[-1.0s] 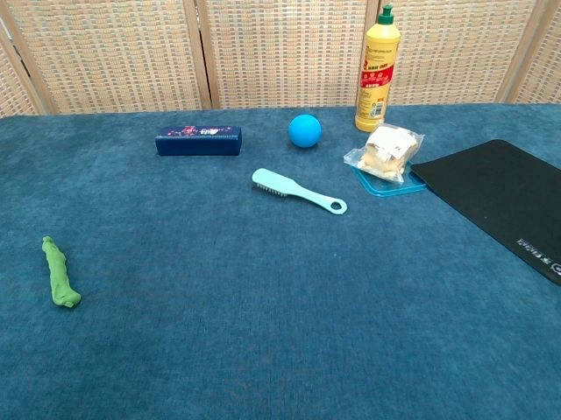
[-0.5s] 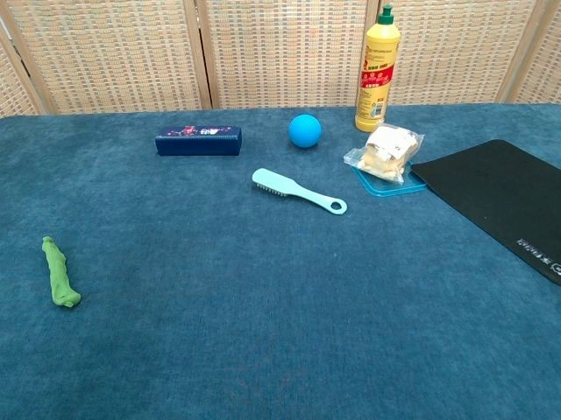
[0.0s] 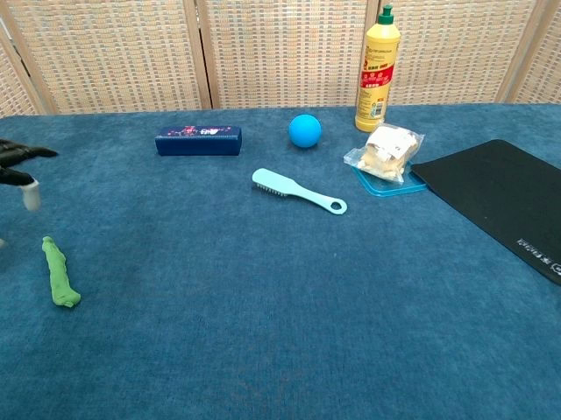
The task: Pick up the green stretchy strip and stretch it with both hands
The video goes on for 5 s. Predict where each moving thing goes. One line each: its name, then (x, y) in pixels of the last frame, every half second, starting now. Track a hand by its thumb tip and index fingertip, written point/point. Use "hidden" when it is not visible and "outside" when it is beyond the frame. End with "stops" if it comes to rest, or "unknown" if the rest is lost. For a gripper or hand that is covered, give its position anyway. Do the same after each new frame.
green stretchy strip: (59, 274) (59, 274) (60, 274) (62, 274) (64, 274) (67, 260) (93, 209) (180, 149) (286, 135) (372, 138) (383, 140)
left robot hand: (2, 242)/(32, 207) (39, 261)/(65, 241) (46, 258)/(63, 246) (50, 257)/(65, 247) (53, 255)/(62, 249) (52, 244)/(59, 236) (75, 208)/(82, 197) (170, 173)/(171, 160) (271, 162)/(270, 151) (347, 167)/(346, 156) (357, 167)/(356, 156)
right robot hand: outside outside outside outside outside outside outside outside (534, 146)/(480, 72) (447, 153)/(387, 93) (410, 143)/(370, 108)

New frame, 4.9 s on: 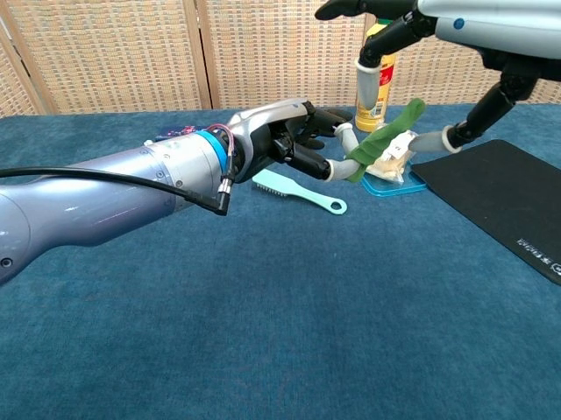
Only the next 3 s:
green stretchy strip: (383, 140) (384, 139) (389, 138) (390, 141) (388, 134) (386, 117) (386, 99)
left robot hand: (357, 166)/(355, 155) (360, 169)/(358, 159) (364, 173)/(361, 162) (361, 174)/(358, 164) (346, 173)/(343, 163) (307, 167)/(305, 158) (250, 159)/(248, 150)
right robot hand: (411, 145)/(368, 107) (405, 136)/(380, 114) (404, 129)/(388, 121) (411, 125)/(395, 126) (425, 109)/(410, 114) (446, 83)/(431, 90) (473, 58)/(457, 66)

